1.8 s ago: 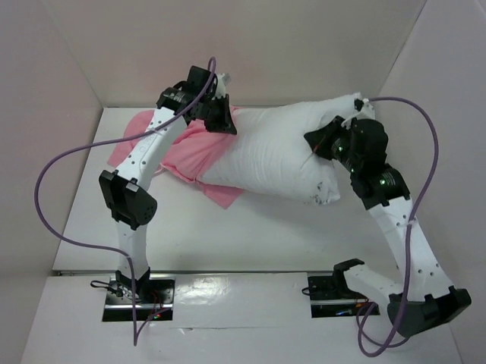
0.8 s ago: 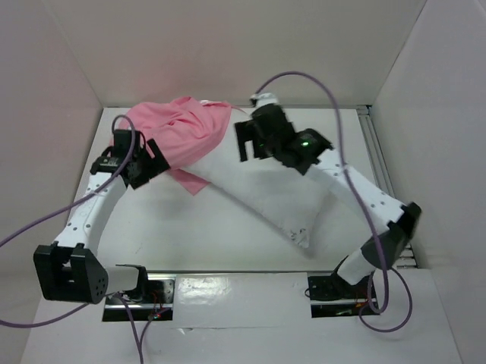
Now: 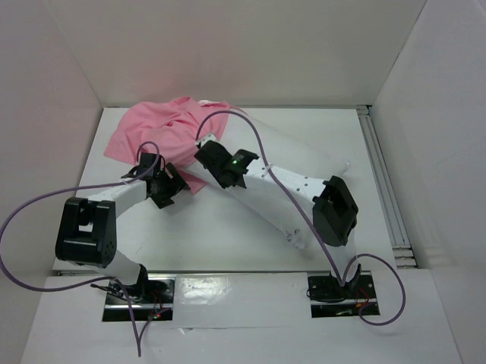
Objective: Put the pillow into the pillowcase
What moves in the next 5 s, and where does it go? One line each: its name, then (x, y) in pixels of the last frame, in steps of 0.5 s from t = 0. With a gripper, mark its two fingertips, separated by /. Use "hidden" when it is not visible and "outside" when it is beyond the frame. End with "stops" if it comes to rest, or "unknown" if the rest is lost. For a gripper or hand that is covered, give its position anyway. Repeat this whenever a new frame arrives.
white pillow: (258, 171) (260, 167) (257, 159) (253, 147) (262, 121) (254, 184) (252, 188) (246, 189) (239, 190) (263, 158) (255, 170)
pink pillowcase: (172, 138) (174, 131) (167, 134) (155, 142) (165, 149) (146, 184) (147, 184) (146, 183) (144, 182) (181, 167) (189, 141)
robot's left gripper: (174, 201)/(189, 188) (182, 183)/(194, 172) (195, 176)/(195, 176) (215, 177)/(215, 177) (250, 116)/(250, 116) (232, 210)/(240, 208) (199, 157)/(219, 154) (184, 163)/(204, 162) (203, 154)/(203, 154) (250, 134)/(250, 134) (230, 129)/(253, 128)
robot's right gripper: (230, 176)/(230, 176) (232, 164)/(232, 164) (234, 161)/(234, 161) (236, 147)/(236, 147) (259, 93)/(259, 93) (245, 189)/(245, 189) (227, 191)/(251, 188) (305, 154)/(332, 166) (299, 184)/(300, 185) (295, 141)/(295, 141) (288, 187)/(311, 195)

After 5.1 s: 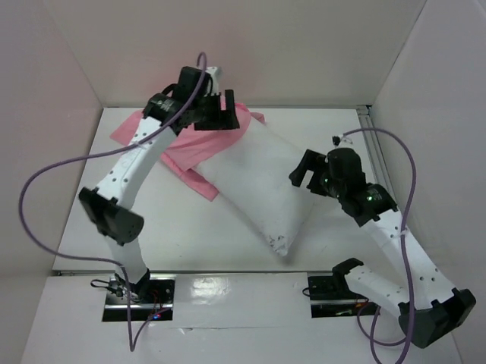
white pillow: (254, 173) (254, 173) (255, 172) (256, 170) (259, 165) (269, 134) (264, 147) (259, 153) (244, 177) (235, 193) (235, 193)
pink pillowcase: (189, 136) (189, 134) (188, 131) (186, 128) (186, 123) (199, 100) (180, 122) (176, 162) (157, 205) (143, 221) (143, 221)
robot's left gripper: (216, 126)/(238, 125) (173, 194)/(193, 184) (186, 206)/(202, 195) (192, 200)/(207, 189) (200, 182)/(203, 180) (222, 131)/(222, 131) (231, 187)/(231, 187) (262, 118)/(262, 118) (233, 216)/(248, 216) (201, 155)/(223, 152) (176, 164)/(185, 162)
robot's right gripper: (291, 176)/(315, 183) (242, 168)/(270, 160) (248, 187)/(248, 187) (246, 167)/(246, 167) (250, 163)/(250, 163) (263, 116)/(263, 116) (247, 171)/(247, 171) (272, 80)/(272, 80) (252, 206)/(254, 206) (257, 169)/(283, 169) (291, 163)/(313, 172)

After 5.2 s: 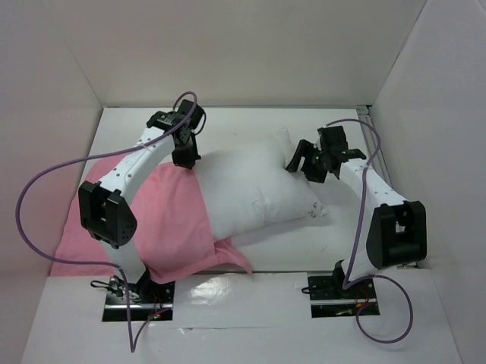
white pillow: (235, 193) (234, 191) (234, 192) (232, 192) (234, 186) (252, 174) (243, 197) (243, 197) (199, 201) (192, 197) (203, 191)
pink pillowcase: (143, 221) (141, 221) (141, 222) (142, 221) (156, 204) (196, 161) (214, 138) (217, 135) (228, 131) (231, 137) (254, 142)
robot's left gripper: (191, 167)/(191, 167) (197, 143)/(213, 141) (176, 174)/(191, 172) (175, 172)/(175, 172) (236, 143)/(236, 143) (264, 140)/(264, 140) (236, 141)/(253, 141) (209, 165)/(226, 167) (196, 194)/(223, 200) (183, 208)/(208, 214) (201, 202)/(201, 202)
robot's right gripper: (286, 171)/(302, 178) (283, 168)/(298, 173) (280, 170)/(299, 176) (280, 172)/(300, 178) (280, 160)/(280, 160) (269, 204)/(269, 204) (252, 207)/(272, 199) (278, 196)/(281, 197) (252, 185)/(274, 187) (244, 193)/(265, 192) (245, 197)/(252, 197)

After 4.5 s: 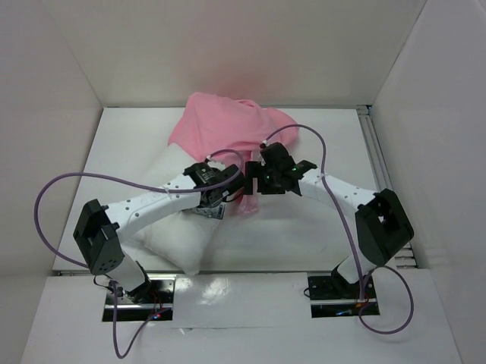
white pillow: (191, 197) (204, 191) (217, 184) (229, 177) (238, 172) (181, 166) (206, 174) (234, 183) (234, 185) (243, 187) (277, 193)
pink pillowcase: (232, 137) (255, 142) (279, 147) (301, 155) (314, 180) (251, 141) (270, 145) (295, 155) (298, 161) (285, 157) (234, 146)
robot's left gripper: (183, 208)/(208, 214) (201, 202)/(201, 202) (224, 149)/(224, 149) (230, 168)/(230, 168) (227, 159)/(227, 159) (185, 145)/(185, 145) (206, 184)/(206, 184) (235, 192)/(235, 192) (190, 136)/(212, 129) (194, 172)/(210, 169) (193, 188)/(213, 184)
robot's right gripper: (243, 193)/(265, 192) (246, 197)/(252, 197) (237, 163)/(237, 163) (253, 210)/(253, 210) (235, 187)/(235, 187) (207, 150)/(207, 150) (242, 205)/(242, 205) (257, 220)/(275, 213) (288, 183)/(308, 189) (292, 180)/(294, 181) (277, 133)/(303, 137)

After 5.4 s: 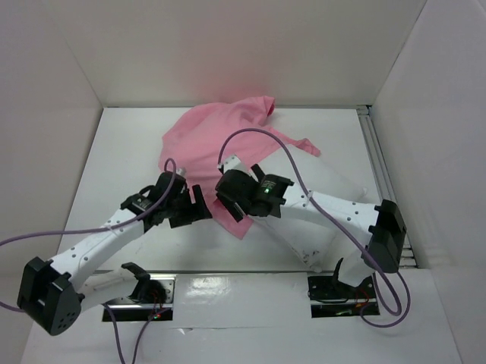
white pillow: (281, 193) (281, 191) (279, 185) (266, 160) (248, 151) (247, 139) (246, 185) (245, 184) (243, 184) (240, 171) (229, 164)
pink pillowcase: (228, 152) (227, 150) (223, 147) (200, 137) (169, 151) (181, 151) (171, 186) (169, 194) (168, 194) (174, 185) (176, 171)
robot's left gripper: (192, 222)/(211, 216) (206, 235)/(224, 229) (218, 224)/(232, 218) (236, 179)/(236, 179) (236, 194)/(236, 194) (253, 137)/(253, 137) (233, 199)/(251, 199) (209, 166)/(233, 164) (204, 180)/(213, 180) (218, 169)/(218, 169) (248, 152)/(248, 152)
robot's right gripper: (241, 207)/(264, 190) (262, 196)/(262, 196) (257, 188)/(257, 188) (249, 142)/(249, 142) (229, 160)/(229, 160) (248, 118)/(248, 118) (237, 178)/(256, 176) (309, 143)/(332, 154) (302, 173)/(321, 185) (283, 185)/(283, 185) (252, 156)/(252, 156)

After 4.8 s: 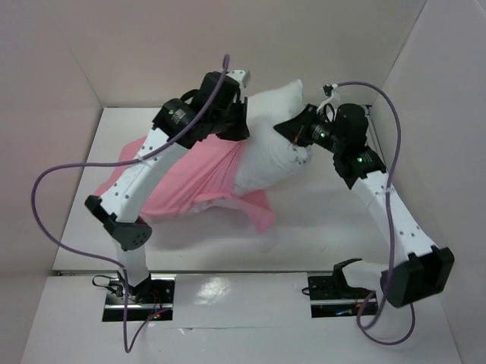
white pillow: (240, 152) (213, 183) (237, 178) (256, 174) (257, 174) (258, 174) (263, 139) (255, 123) (242, 120) (220, 186) (224, 158)
pink pillowcase: (186, 174) (162, 167) (209, 144) (235, 125) (234, 124) (235, 124) (229, 116) (214, 120) (197, 131) (164, 179) (203, 168)
robot's left gripper: (250, 134)/(250, 134) (257, 165)/(257, 165) (262, 122)/(262, 122) (217, 164)/(231, 164) (178, 208)/(197, 198) (201, 188)/(216, 179) (221, 176)/(221, 176) (236, 186)/(236, 186) (256, 127)/(256, 127) (250, 204)/(250, 204) (282, 139)/(282, 139)
robot's right gripper: (274, 129)/(274, 129) (247, 195)/(247, 195) (246, 181)/(246, 181) (242, 199)/(260, 197) (229, 189)/(256, 181) (237, 187)/(263, 180) (255, 156)/(255, 156) (252, 134)/(252, 134) (271, 78)/(271, 78) (254, 194)/(254, 194) (277, 117)/(277, 117)

